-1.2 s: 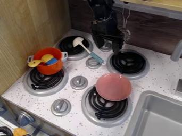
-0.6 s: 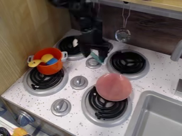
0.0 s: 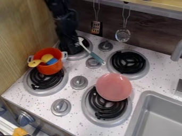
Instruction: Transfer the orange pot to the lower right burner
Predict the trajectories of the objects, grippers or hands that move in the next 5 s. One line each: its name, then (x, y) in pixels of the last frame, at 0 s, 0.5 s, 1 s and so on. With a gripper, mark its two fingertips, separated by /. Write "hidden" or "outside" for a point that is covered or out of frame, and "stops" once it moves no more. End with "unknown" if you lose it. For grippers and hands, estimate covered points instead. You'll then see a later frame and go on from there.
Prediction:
orange pot: (48, 61) (48, 61) (48, 61) (48, 61) (48, 61) (50, 61) (51, 61) (58, 60) (69, 59) (82, 60) (102, 68)
yellow spoon: (41, 60) (41, 61) (41, 61) (41, 61) (41, 62) (45, 62) (50, 63) (60, 62) (72, 60) (88, 60) (109, 69)
blue cube: (52, 62) (52, 62) (52, 62) (52, 62) (52, 62) (55, 61) (58, 60) (65, 58) (75, 56) (88, 56) (107, 64)
black robot gripper: (64, 50)/(72, 54) (60, 46)/(63, 51) (57, 47)/(60, 53) (53, 48)/(56, 54) (50, 49)/(52, 55) (49, 52)/(51, 56) (48, 54)/(50, 56) (52, 55)/(54, 57) (59, 55)/(61, 57) (69, 57)/(72, 58) (86, 65)/(90, 66)

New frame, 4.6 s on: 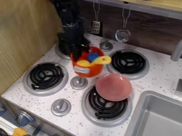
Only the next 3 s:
orange pot: (87, 62) (106, 69) (111, 74) (115, 80) (116, 84) (117, 85) (117, 86)
yellow spoon: (94, 62) (112, 71) (118, 76) (122, 81) (125, 85) (126, 85) (127, 85)
blue cube: (93, 57) (111, 65) (117, 70) (120, 75) (121, 79) (121, 80) (120, 80)
black robot gripper: (74, 59)/(77, 60) (89, 67)/(93, 68) (94, 72)/(98, 73) (97, 78)/(101, 79) (97, 80)/(104, 82) (91, 76)/(105, 79) (86, 72)/(107, 77)

